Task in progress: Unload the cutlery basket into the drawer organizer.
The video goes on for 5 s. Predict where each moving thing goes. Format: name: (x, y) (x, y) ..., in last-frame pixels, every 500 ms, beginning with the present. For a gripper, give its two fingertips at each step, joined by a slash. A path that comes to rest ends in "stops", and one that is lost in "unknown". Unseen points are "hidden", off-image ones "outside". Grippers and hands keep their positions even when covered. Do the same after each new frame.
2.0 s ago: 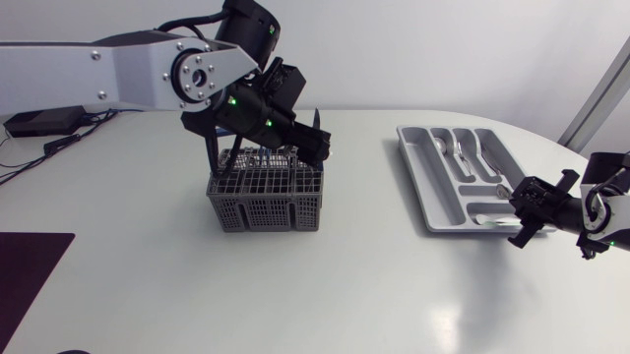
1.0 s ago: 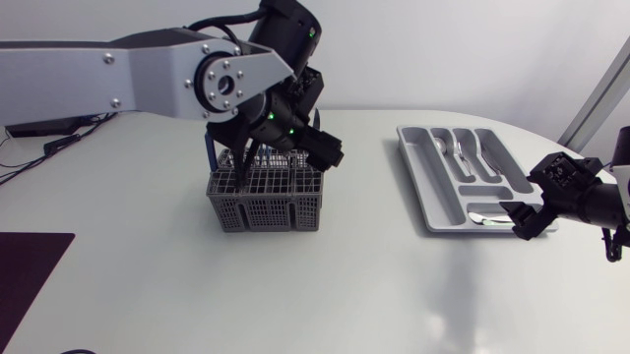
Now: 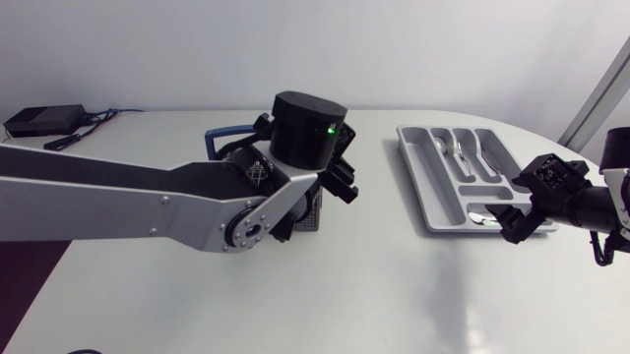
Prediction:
silver fork: hidden hidden hidden hidden hidden hidden (317, 150) (319, 150) (333, 152) (347, 161) (355, 169)
robot's left gripper: (304, 132)/(335, 159) (311, 145)/(331, 163) (319, 154)/(324, 158) (321, 158)/(321, 159) (324, 154)/(324, 155) (323, 140)/(324, 141) (330, 123)/(330, 123) (330, 106)/(331, 107) (326, 116)/(327, 116) (338, 124)/(339, 124) (343, 126)/(344, 126)
robot's right gripper: (482, 210)/(511, 184) (481, 213)/(509, 187) (480, 215)/(508, 189) (480, 214)/(508, 188) (480, 214)/(509, 188) (482, 211)/(511, 185) (482, 213)/(512, 186) (479, 218)/(508, 190) (449, 230)/(468, 201) (403, 203)/(418, 178) (360, 176)/(382, 162)

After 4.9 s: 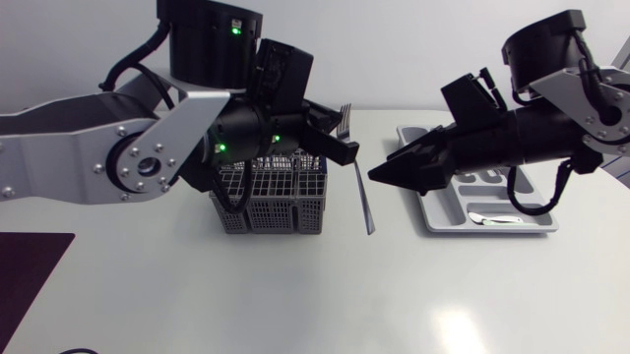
silver fork: (355, 169) (355, 170) (355, 172) (356, 174) (357, 177) (418, 182) (473, 168) (486, 148) (480, 142) (475, 147) (469, 152)
robot's left gripper: (342, 127)/(343, 127) (340, 127)/(341, 128) (340, 130)/(340, 130) (338, 128)/(338, 128) (329, 118)/(343, 124) (307, 100)/(333, 108) (287, 101)/(316, 115) (270, 111)/(300, 129) (266, 121)/(296, 141) (264, 122)/(295, 142) (248, 132)/(279, 154)
robot's right gripper: (366, 178)/(387, 162) (352, 172)/(368, 164) (346, 170)/(355, 165) (344, 170)/(347, 168) (348, 175)/(349, 174) (398, 179)/(399, 178) (467, 168)/(468, 168) (481, 141)/(482, 141) (475, 139)/(476, 139) (473, 151)/(478, 152) (457, 151)/(477, 151)

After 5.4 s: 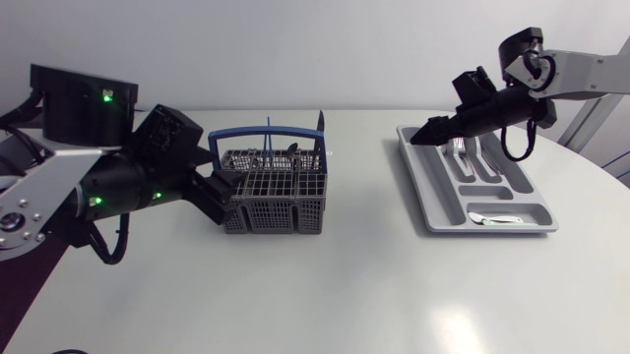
gray cutlery basket with blue handle: (269, 188) (269, 188) (269, 188) (269, 188) (258, 194) (252, 196) (250, 201) (264, 217) (284, 233) stops
silver table knife: (318, 158) (318, 158) (318, 158) (318, 158) (310, 167) (304, 171) (301, 179) (308, 207) (320, 237) (321, 242) (321, 243)
thin blue utensil: (270, 161) (270, 161) (270, 161) (270, 161) (264, 165) (258, 167) (258, 171) (273, 186) (296, 200) (304, 200) (305, 200)
robot's left gripper: (217, 164)/(246, 188) (189, 193)/(211, 209) (198, 205)/(203, 208) (198, 204)/(200, 205) (187, 197)/(190, 198) (173, 195)/(176, 196) (190, 194)/(192, 195) (200, 191)/(203, 192) (255, 170)/(257, 171) (213, 167)/(215, 168) (228, 227)/(230, 229)
robot's right gripper: (409, 144)/(429, 139) (357, 147)/(375, 143) (334, 151)/(339, 150) (320, 149)/(322, 149) (316, 179)/(318, 179) (322, 161)/(324, 161) (306, 170)/(308, 170) (313, 192)/(315, 192) (335, 213)/(337, 213) (365, 225)/(367, 225) (358, 243)/(360, 242)

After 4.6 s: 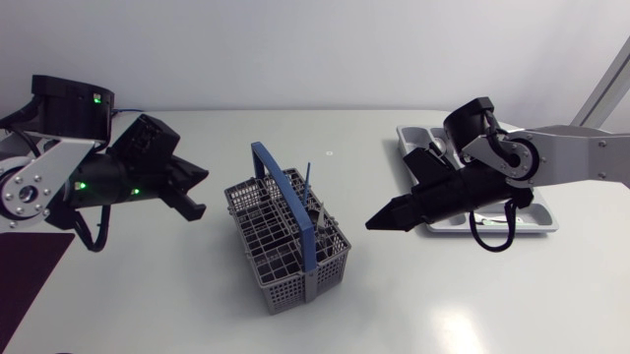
gray cutlery basket with blue handle: (287, 233) (287, 233) (297, 222) (296, 210) stops
silver table knife: (321, 243) (321, 243) (315, 239) (304, 225) (304, 225) (304, 225) (304, 225) (304, 225) (305, 223) (309, 216) (314, 205)
thin blue utensil: (305, 200) (305, 200) (321, 196) (330, 192) stops
robot's left gripper: (210, 181)/(212, 183) (232, 227)/(233, 229) (264, 195)/(265, 197) (269, 166)/(270, 167) (233, 182)/(235, 184) (241, 214)/(243, 216) (243, 222)/(244, 224) stops
robot's right gripper: (365, 229)/(367, 228) (356, 244)/(358, 243) (342, 254)/(344, 252) (335, 241)/(337, 239) (340, 231)/(349, 219) (316, 249)/(324, 227) (304, 240)/(312, 218) (299, 234)/(304, 218) (299, 228)/(300, 225) (305, 214)/(305, 213) (306, 203)/(306, 202)

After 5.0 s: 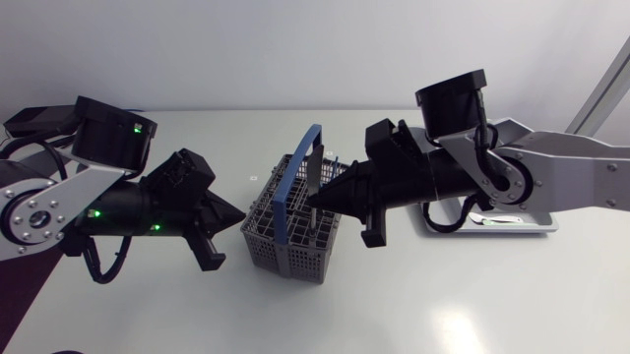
gray cutlery basket with blue handle: (295, 212) (294, 213) (294, 213) (294, 216) (297, 219) (306, 218) (308, 222) stops
silver table knife: (314, 205) (316, 184) (317, 165) (314, 168) (309, 175) (309, 175) (316, 174) (352, 164) (419, 148) (485, 132) (525, 125)
thin blue utensil: (329, 194) (329, 195) (329, 195) (327, 197) (327, 199) (335, 200) (338, 203) (342, 204) stops
robot's left gripper: (245, 225)/(246, 227) (245, 225)/(246, 228) (247, 233)/(248, 235) (256, 254)/(257, 257) (266, 245)/(267, 248) (263, 229)/(264, 232) (271, 236)/(272, 239) (278, 241)/(279, 243) (281, 245)/(283, 248) (278, 239)/(279, 242) (273, 244)/(275, 247)
robot's right gripper: (306, 203)/(306, 202) (309, 182)/(309, 182) (309, 165)/(309, 165) (304, 166)/(304, 166) (299, 171)/(299, 171) (298, 175)/(298, 175) (310, 163)/(310, 163) (328, 149)/(328, 149) (405, 107)/(405, 107) (499, 105)/(499, 105) (543, 110)/(543, 110)

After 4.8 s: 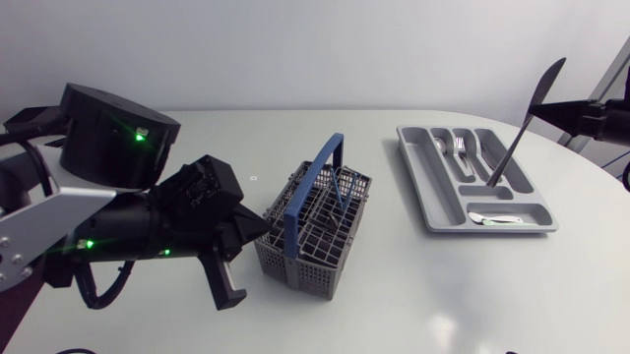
silver table knife: (525, 123) (526, 128) (527, 133) (529, 139) (508, 143) (501, 156) (497, 163) (497, 163) (497, 163) hidden hidden
robot's left gripper: (270, 238)/(271, 241) (278, 250)/(279, 254) (274, 259)/(275, 263) (274, 260)/(275, 263) (273, 261)/(274, 265) (273, 261)/(274, 265) (272, 262)/(273, 266) (269, 277)/(270, 281) (274, 272)/(275, 275) (280, 268)/(282, 271) (282, 268)/(283, 271)
robot's right gripper: (527, 110)/(527, 110) (551, 110)/(551, 110) (533, 124)/(533, 124) (527, 134)/(527, 134) (500, 136)/(500, 136) (496, 149)/(496, 149) (494, 146)/(514, 146) (420, 130)/(444, 122) (389, 193)/(403, 168) (357, 206)/(368, 179) (347, 205)/(355, 189)

